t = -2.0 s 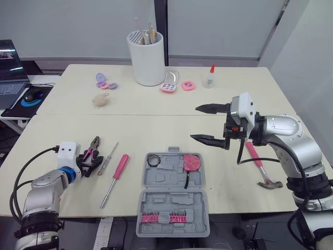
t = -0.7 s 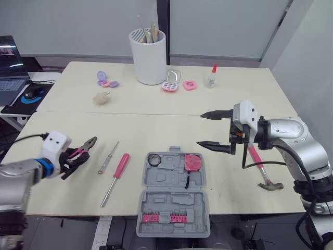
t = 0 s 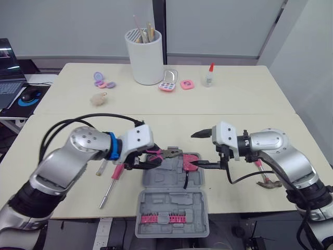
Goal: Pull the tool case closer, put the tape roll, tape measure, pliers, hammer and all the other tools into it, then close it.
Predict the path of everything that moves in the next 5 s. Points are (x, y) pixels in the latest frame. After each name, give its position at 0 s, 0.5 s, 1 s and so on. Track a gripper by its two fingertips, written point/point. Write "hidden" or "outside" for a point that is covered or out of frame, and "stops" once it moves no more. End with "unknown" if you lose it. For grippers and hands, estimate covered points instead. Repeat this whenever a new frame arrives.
pink and black pliers: (158, 155) (166, 155) (168, 157) (168, 157) (170, 166) (170, 172) (166, 175) stops
left gripper: (158, 147)/(162, 162) (170, 147)/(172, 161) (170, 149)/(172, 163) (166, 144)/(168, 169) (138, 152)/(138, 182) (127, 160)/(123, 190) (127, 164)/(122, 195) (130, 164)/(124, 195) (132, 163)/(126, 194) (132, 163)/(128, 193) (126, 160)/(124, 189)
right gripper: (190, 136)/(190, 162) (178, 144)/(178, 169) (175, 151)/(175, 160) (176, 151)/(176, 161) (182, 160)/(182, 168) (182, 168)/(181, 174) (178, 172)/(177, 177) (176, 166)/(175, 178) (173, 162)/(173, 178) (172, 167)/(172, 173) (186, 159)/(186, 169)

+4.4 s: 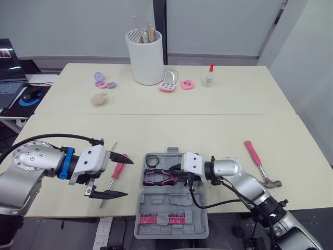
pink and black pliers: (166, 178) (166, 178) (166, 178) (166, 178) (166, 178) (166, 178) (167, 176) (169, 171) (171, 165) (170, 161) (170, 156)
grey tool case: (172, 195) (172, 195) (172, 195) (172, 195) (172, 195) (172, 195) (173, 194) (175, 187) (176, 181) (176, 176) (175, 171)
black tape roll: (153, 160) (153, 160) (153, 160) (153, 160) (153, 160) (153, 160) (153, 160) (155, 155) (157, 151) (157, 147) (157, 143)
pink tape measure: hidden hidden hidden (191, 163) (191, 163) (191, 163) (192, 162) (193, 158) (194, 153) (193, 149) (192, 145)
left gripper: (134, 163)/(129, 194) (127, 161)/(124, 190) (121, 158)/(120, 186) (114, 156)/(116, 181) (95, 155)/(102, 177) (90, 161)/(98, 177) (131, 190)/(132, 192) (140, 182)/(141, 184) (149, 174)/(151, 176) (150, 169)/(152, 170) (150, 165)/(151, 166)
right gripper: (169, 169)/(170, 174) (183, 161)/(183, 169) (196, 153)/(196, 165) (210, 145)/(210, 160) (243, 145)/(239, 164) (261, 153)/(256, 170) (228, 182)/(228, 185) (216, 178)/(216, 180) (205, 174)/(204, 175) (201, 169)/(200, 170) (199, 165)/(198, 166)

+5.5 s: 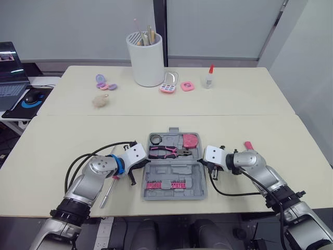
left gripper: (149, 160)/(151, 161) (149, 160)/(151, 161) (149, 159)/(151, 160) (147, 159)/(149, 160) (144, 158)/(146, 159) (99, 149)/(106, 157) (61, 146)/(74, 160) (56, 145)/(71, 160) (58, 146)/(74, 160) (62, 156)/(81, 167) (66, 166)/(87, 175)
right gripper: (198, 160)/(197, 161) (197, 160)/(196, 161) (198, 161)/(196, 162) (202, 159)/(201, 160) (210, 156)/(209, 158) (243, 142)/(240, 151) (277, 138)/(270, 152) (289, 139)/(278, 155) (274, 132)/(264, 150) (233, 118)/(225, 141) (191, 104)/(187, 133)

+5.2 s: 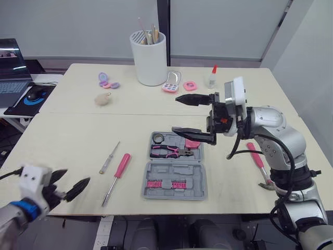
clear tester screwdriver: (107, 159) (107, 159) (107, 159) (107, 158) (122, 160) (138, 162) (151, 164) (164, 165) (167, 166) stops
left gripper: (68, 170)/(90, 178) (92, 162)/(113, 166) (100, 158)/(118, 161) (107, 156)/(113, 157) (125, 157)/(128, 161) (141, 159)/(143, 164) (154, 161)/(156, 166) (167, 163)/(168, 167) stops
right gripper: (175, 99)/(172, 130) (181, 102)/(176, 131) (184, 102)/(178, 131) (184, 103)/(178, 132) (192, 115)/(187, 143) (197, 123)/(193, 151) (199, 127)/(195, 154) (200, 130)/(196, 157) (200, 131)/(197, 158) stops

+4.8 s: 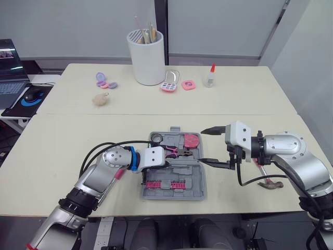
left gripper: (169, 163)/(169, 166) (169, 164)/(169, 167) (163, 156)/(164, 160) (139, 142)/(144, 150) (105, 144)/(115, 153) (71, 146)/(87, 156) (67, 140)/(84, 153) (115, 131)/(126, 152) (176, 128)/(178, 158) (181, 131)/(184, 163) (187, 133)/(190, 167)
right gripper: (200, 132)/(197, 159) (201, 134)/(198, 161) (210, 132)/(206, 157) (232, 129)/(226, 152) (255, 132)/(246, 152) (278, 135)/(267, 152) (288, 141)/(276, 156) (288, 152)/(276, 167) (283, 164)/(273, 178) (274, 169)/(267, 181) (264, 174)/(262, 184)

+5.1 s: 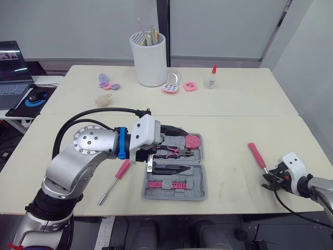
pink-handled hammer: (264, 167) (235, 169) (206, 171) (182, 172) (176, 174) (172, 175) stops
left gripper: (188, 134)/(191, 168) (169, 143)/(170, 176) (149, 152)/(149, 185) (132, 161)/(131, 194) (127, 167)/(124, 200) (124, 171)/(120, 204) (123, 169)/(119, 203) (123, 169)/(119, 202) (123, 168)/(119, 200) (124, 166)/(121, 199) (126, 165)/(123, 197)
right gripper: (262, 174)/(261, 185) (238, 173)/(237, 181) (214, 172)/(213, 177) (193, 171)/(192, 174) (182, 172)/(182, 176) (176, 173)/(176, 177) (176, 172)/(175, 177) (175, 172)/(175, 176) (175, 172)/(175, 176) (175, 171)/(176, 177) (172, 169)/(174, 174)

